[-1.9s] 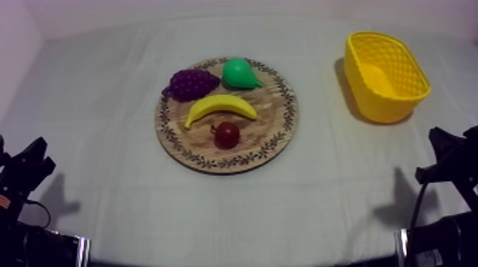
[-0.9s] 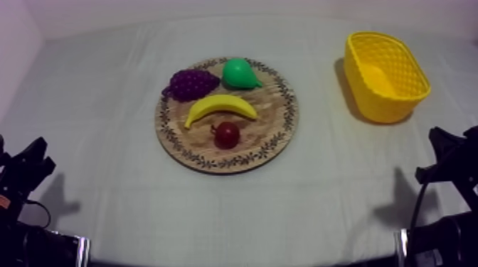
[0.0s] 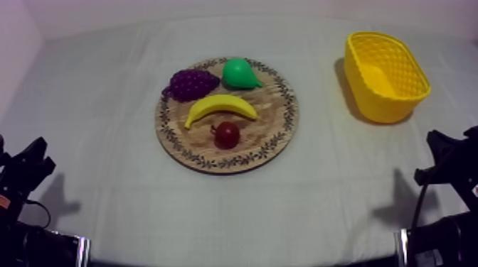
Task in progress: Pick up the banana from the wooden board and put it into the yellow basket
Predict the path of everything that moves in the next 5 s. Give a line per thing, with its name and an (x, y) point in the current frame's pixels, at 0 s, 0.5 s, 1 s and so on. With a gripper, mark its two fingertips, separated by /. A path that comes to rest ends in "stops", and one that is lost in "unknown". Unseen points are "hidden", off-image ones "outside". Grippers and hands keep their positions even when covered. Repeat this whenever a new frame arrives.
robot's right gripper: (431, 135)/(431, 135) (442, 115)/(442, 115) (455, 48)/(455, 48) outside outside (276, 4)/(277, 3) (252, 17)/(252, 16) (246, 15)/(246, 14) (248, 24)/(248, 24) (235, 47)/(255, 10) (228, 67)/(250, 25)

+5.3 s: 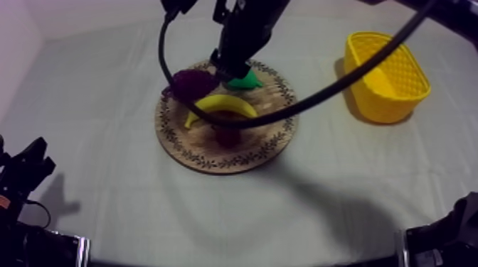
yellow banana: (221, 107) (221, 107) (221, 107) (220, 107) (214, 95) (249, 46) (320, 14) (386, 16) (402, 35) (393, 56) (383, 72)
robot's right gripper: (225, 78)/(244, 39) (217, 97)/(232, 64) (216, 115)/(227, 85) (215, 119)/(224, 91) (218, 99)/(223, 87) (251, 54)/(257, 42) (314, 12)/(325, 4) (385, 12)/(397, 9) (403, 42)/(414, 41) (391, 53)/(411, 51) (393, 52)/(412, 50)

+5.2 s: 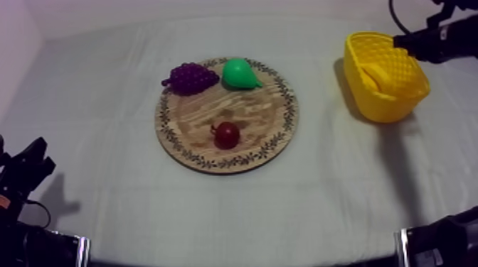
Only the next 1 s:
robot's right gripper: (408, 50)/(414, 50) (435, 91)/(436, 91) (431, 132)/(432, 132)

